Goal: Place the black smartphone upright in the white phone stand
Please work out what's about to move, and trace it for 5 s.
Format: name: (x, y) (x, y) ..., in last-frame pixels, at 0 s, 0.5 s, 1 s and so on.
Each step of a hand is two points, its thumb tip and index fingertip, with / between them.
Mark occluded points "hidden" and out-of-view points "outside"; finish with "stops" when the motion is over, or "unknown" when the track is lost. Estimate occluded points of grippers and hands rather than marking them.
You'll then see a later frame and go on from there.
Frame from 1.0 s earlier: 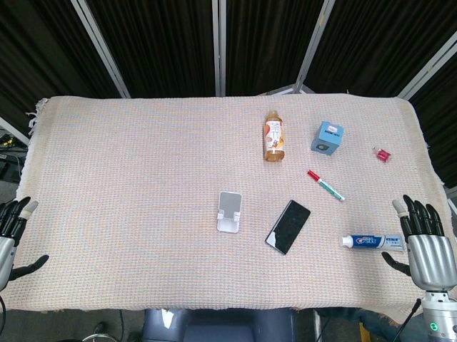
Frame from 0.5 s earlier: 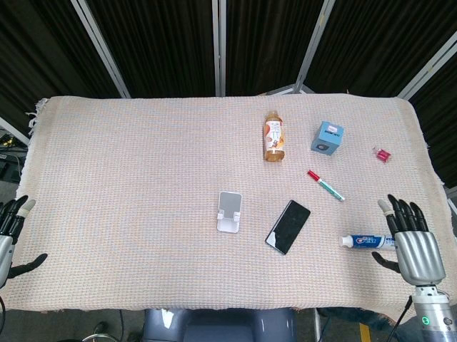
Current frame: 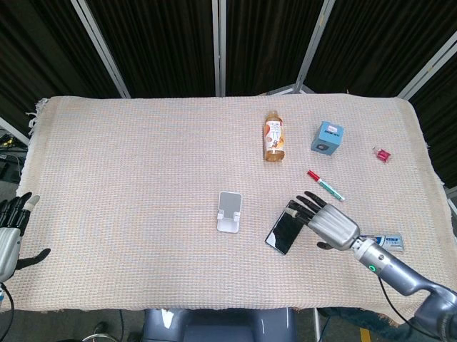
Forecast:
black smartphone: (288, 227) (288, 227) (288, 227) (291, 229) (288, 211) (264, 190) (240, 186) (231, 193) stops
right hand: (318, 244)/(286, 209) (304, 242)/(272, 224) (298, 238)/(266, 223) (298, 236)/(273, 227) (297, 219)/(271, 216) (276, 195)/(249, 198) (254, 187)/(226, 192) (245, 193)/(217, 197) (244, 195)/(216, 198) (247, 196)/(217, 201) (251, 196)/(217, 203)

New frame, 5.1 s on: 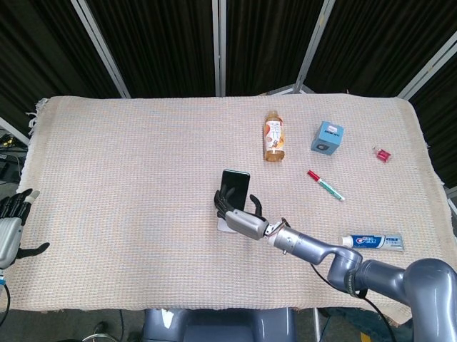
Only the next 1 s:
right hand: (251, 196)/(217, 204) (258, 194)/(215, 206) (303, 170)/(274, 187)

